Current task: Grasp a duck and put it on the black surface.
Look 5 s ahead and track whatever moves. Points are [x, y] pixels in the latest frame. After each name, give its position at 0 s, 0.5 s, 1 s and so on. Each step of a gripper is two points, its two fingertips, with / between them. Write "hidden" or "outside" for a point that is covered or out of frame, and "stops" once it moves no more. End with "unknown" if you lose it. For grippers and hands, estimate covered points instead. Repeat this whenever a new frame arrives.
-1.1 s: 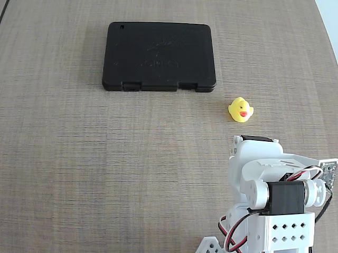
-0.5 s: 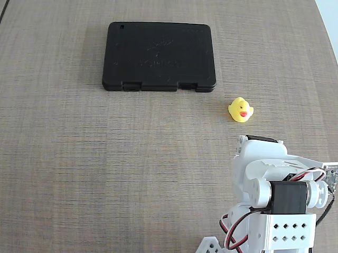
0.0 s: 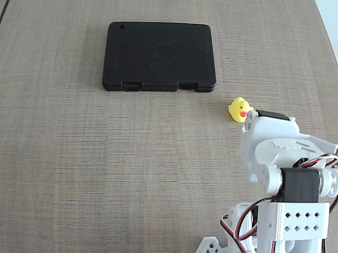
yellow rubber duck: [241, 110] [241, 110] [241, 111] [241, 112] [244, 114] [247, 114] [239, 99] [224, 76] [208, 53] [192, 45] [175, 48]
gripper: [251, 124]/[251, 123] [247, 114]/[252, 86] [238, 127]/[241, 103] [235, 126]/[238, 107] [236, 120]/[237, 112] [235, 121]/[239, 99] [248, 128]/[253, 106] [249, 124]/[251, 117] [230, 72]/[230, 64] [180, 50]/[179, 43] [171, 61]/[170, 54]

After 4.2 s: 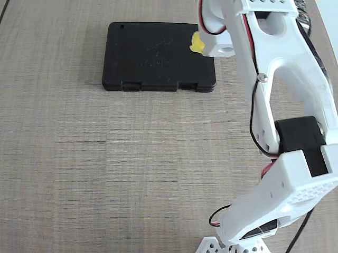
yellow rubber duck: [202, 43] [185, 46] [168, 49] [154, 51] stops
gripper: [202, 51]/[201, 44] [176, 56]/[175, 49] [164, 57]/[163, 51] [163, 61]/[159, 43] [215, 22]/[215, 1] [275, 92]/[280, 77] [257, 137]/[257, 136] [246, 153]/[246, 153] [244, 156]/[244, 156] stops

